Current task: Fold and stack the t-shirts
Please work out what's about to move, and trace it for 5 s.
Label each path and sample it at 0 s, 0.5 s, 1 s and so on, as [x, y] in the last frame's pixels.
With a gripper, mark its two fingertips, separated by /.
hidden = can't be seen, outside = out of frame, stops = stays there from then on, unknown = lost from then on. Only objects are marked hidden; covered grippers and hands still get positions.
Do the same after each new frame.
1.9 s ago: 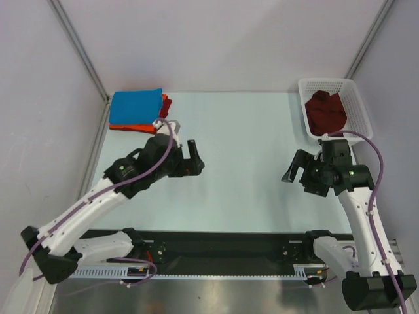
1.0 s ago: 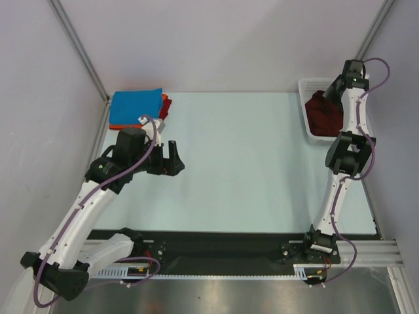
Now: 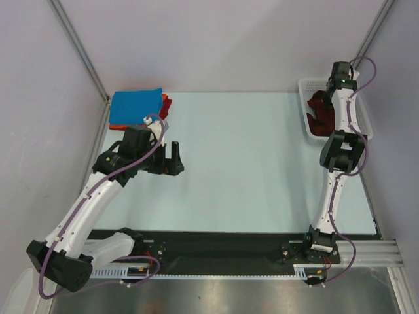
dark red t-shirt: [326, 113] [346, 62] [317, 89] [257, 178] [253, 181] [253, 181] [253, 181] [253, 180] [302, 143] [294, 168] [278, 178]
robot's left gripper: [162, 165]/[182, 168] [163, 168]/[183, 170] [155, 157]/[177, 158] [144, 159]/[167, 158] [171, 169]/[189, 170] [194, 171]/[212, 173] [192, 170]/[210, 172] [192, 171]/[209, 172] [184, 156]/[203, 158] [171, 151]/[191, 152] [158, 164]/[180, 164]
robot's right gripper: [331, 105]/[331, 105] [379, 12]/[379, 12] [364, 0]/[364, 0] [224, 116]/[240, 121] [277, 161]/[282, 164] [283, 202]/[292, 209] [281, 201]/[289, 208] [285, 197]/[285, 197] [336, 109]/[336, 109] [319, 95]/[319, 95] [203, 114]/[211, 118]

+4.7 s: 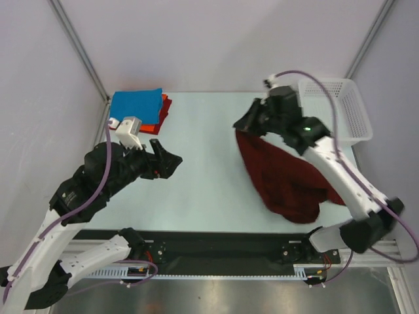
dark red t-shirt: [288, 181] [269, 175] [250, 169] [246, 168] [246, 168] [246, 168] [246, 168] [246, 168] [241, 168] [222, 173] [195, 183]
robot's left gripper: [161, 156]/[182, 157] [172, 168]/[193, 169] [224, 201]/[238, 208] [242, 211]/[250, 217] [237, 214]/[243, 219] [236, 212]/[243, 217] [237, 209]/[245, 215] [239, 211]/[240, 211] [203, 192]/[203, 192] [156, 174]/[156, 174] [119, 147]/[119, 147]
robot's right gripper: [237, 124]/[237, 124] [204, 107]/[217, 114] [297, 140]/[309, 149] [298, 154]/[311, 163] [301, 157]/[314, 165] [300, 159]/[314, 168] [300, 160]/[314, 168] [299, 161]/[312, 170] [270, 188]/[286, 194] [268, 192]/[282, 199] [273, 185]/[288, 194]

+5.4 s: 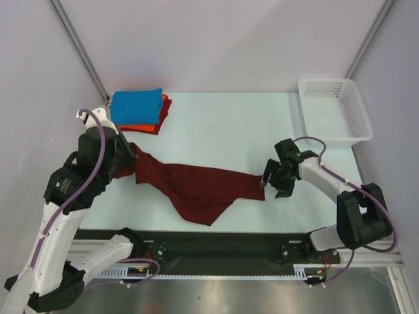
dark red t-shirt: [190, 184] [188, 184] [187, 171] [200, 171] [205, 184] [205, 184] [205, 184] [205, 184] [205, 184] [205, 182] [191, 168]
robot's left gripper: [130, 145]/[130, 145] [128, 142]/[128, 142] [101, 129]/[101, 129] [115, 129]/[115, 129] [140, 150]/[140, 150] [142, 154]/[142, 154] [141, 155]/[141, 155] [140, 159]/[140, 159] [141, 160]/[141, 160] [141, 160]/[141, 160] [124, 129]/[124, 129]
robot's right gripper: [260, 189]/[276, 196] [259, 196]/[260, 196] [271, 147]/[271, 147] [282, 118]/[283, 119] [257, 154]/[268, 155] [241, 221]/[247, 219] [233, 226]/[239, 224] [237, 224]/[244, 222] [237, 224]/[244, 222] [242, 222]/[242, 222] [247, 165]/[247, 165]

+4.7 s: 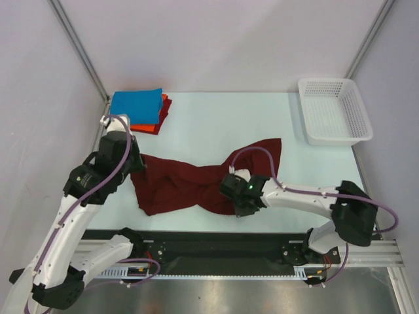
dark red t-shirt: [205, 182] [181, 158] [185, 156] [207, 169] [229, 182] [228, 165] [211, 135] [183, 136] [200, 155] [205, 115] [197, 119]
robot's left gripper: [139, 156]/[139, 156] [102, 108]/[102, 108] outside [140, 82]/[140, 82] [197, 104]/[197, 104] [189, 85]/[189, 85] [128, 39]/[128, 39] [33, 82]/[33, 82] [90, 25]/[90, 25] [72, 18]/[72, 18] outside
robot's right gripper: [243, 213]/[243, 213] [263, 144]/[263, 144] [352, 116]/[352, 116] [285, 117]/[285, 117] [292, 131]/[292, 131] [292, 113]/[292, 113] [315, 95]/[315, 95] [348, 119]/[348, 119] [333, 87]/[333, 87] [356, 72]/[356, 72] [375, 79]/[375, 79]

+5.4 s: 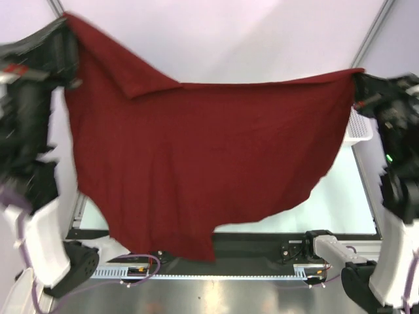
dark red t-shirt: [200, 147] [220, 165] [228, 167] [228, 164] [229, 168] [229, 173] [229, 175] [229, 175] [229, 175] [230, 177] [230, 180]
robot's left gripper: [73, 11]/[73, 11] [168, 76]/[168, 76] [174, 81]/[174, 81] [175, 84]/[175, 84] [185, 104]/[185, 104] [178, 112]/[178, 112] [177, 125]/[177, 125] [173, 123]/[173, 123] [168, 120]/[168, 120] [168, 125]/[168, 125] [171, 149]/[171, 149]
robot's right gripper: [356, 71]/[356, 71] [295, 99]/[295, 99] [282, 96]/[282, 96] [284, 96]/[284, 96] [285, 104]/[285, 104] [291, 116]/[291, 116] [298, 118]/[298, 118] [293, 113]/[293, 113] [291, 112]/[291, 112] [289, 120]/[289, 120] [291, 131]/[291, 131]

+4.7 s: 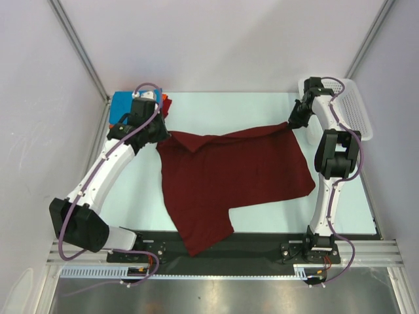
robot's left gripper: [168, 134]/[168, 134] [172, 154]/[172, 154] [171, 156]/[171, 156] [170, 151]/[170, 151] [170, 158]/[170, 158] [170, 162]/[170, 162] [162, 168]/[178, 165] [170, 148]/[174, 146] [177, 160]/[179, 160] stops
robot's right gripper: [289, 129]/[289, 129] [291, 134]/[291, 134] [291, 145]/[291, 145] [293, 144]/[293, 144] [294, 149]/[294, 149] [297, 146]/[297, 146] [291, 147]/[301, 150] [222, 147]/[222, 147] [204, 170]/[204, 170] [196, 167]/[197, 167] [197, 170]/[199, 170]

